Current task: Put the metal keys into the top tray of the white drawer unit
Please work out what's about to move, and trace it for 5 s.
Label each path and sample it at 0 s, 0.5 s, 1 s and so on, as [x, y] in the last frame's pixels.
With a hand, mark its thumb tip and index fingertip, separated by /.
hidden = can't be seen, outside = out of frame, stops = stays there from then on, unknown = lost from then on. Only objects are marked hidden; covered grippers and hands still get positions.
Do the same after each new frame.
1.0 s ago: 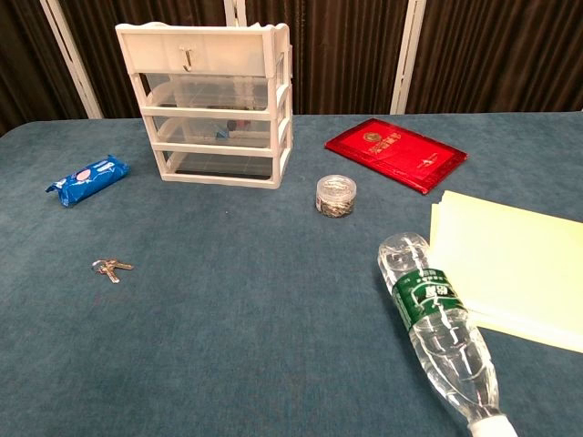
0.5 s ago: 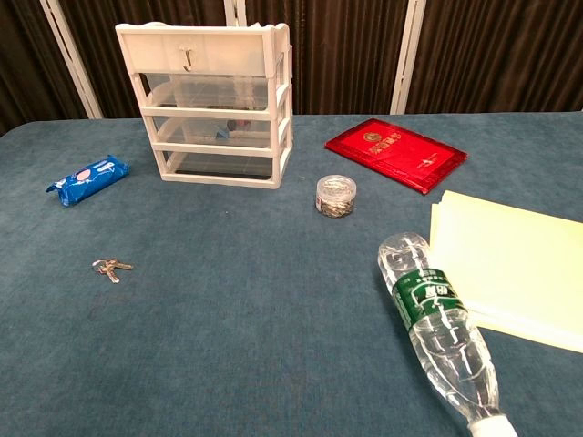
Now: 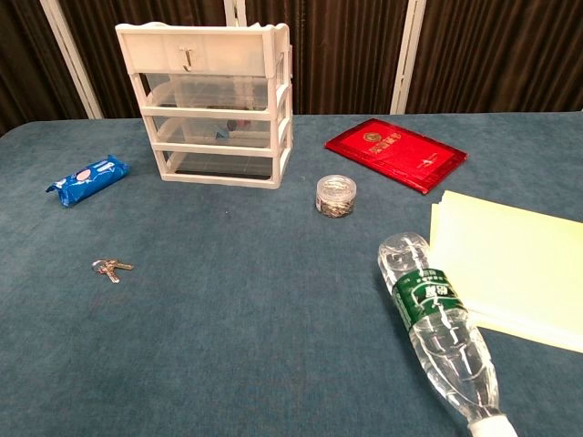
metal keys on a ring: [111, 269] [111, 269] [111, 269] [111, 269] [111, 269] [111, 269] [111, 269] [111, 268] [109, 268] [110, 266] [103, 218]
left robot hand: outside outside outside [57, 235]/[57, 218] [82, 257]/[79, 245] [91, 264]/[88, 255] [96, 266]/[92, 257] [96, 267]/[93, 260] [93, 267]/[89, 261] [96, 259]/[93, 254] [93, 206]/[90, 200]

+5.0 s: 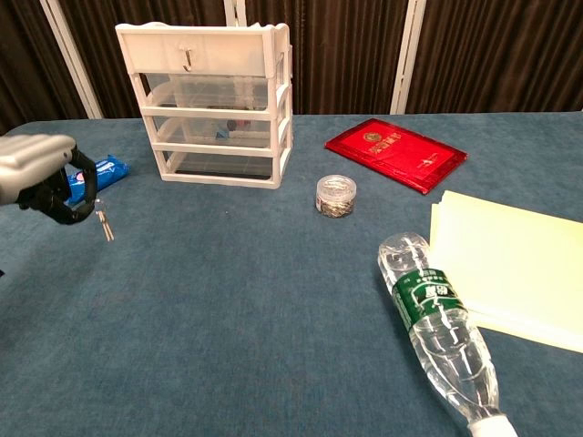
metal keys on a ring: [103, 218] [100, 169] [111, 127] [140, 98] [158, 83] [169, 81] [184, 82] [192, 87] stops
left robot hand: [93, 206]/[90, 200] [90, 159]/[86, 154] [104, 120]/[100, 113] [133, 90]/[130, 83] [153, 74]/[149, 68] [164, 72]/[161, 65] [180, 71]/[177, 65] [191, 72]/[188, 64] [168, 91]/[171, 64] [132, 117]/[144, 66] outside

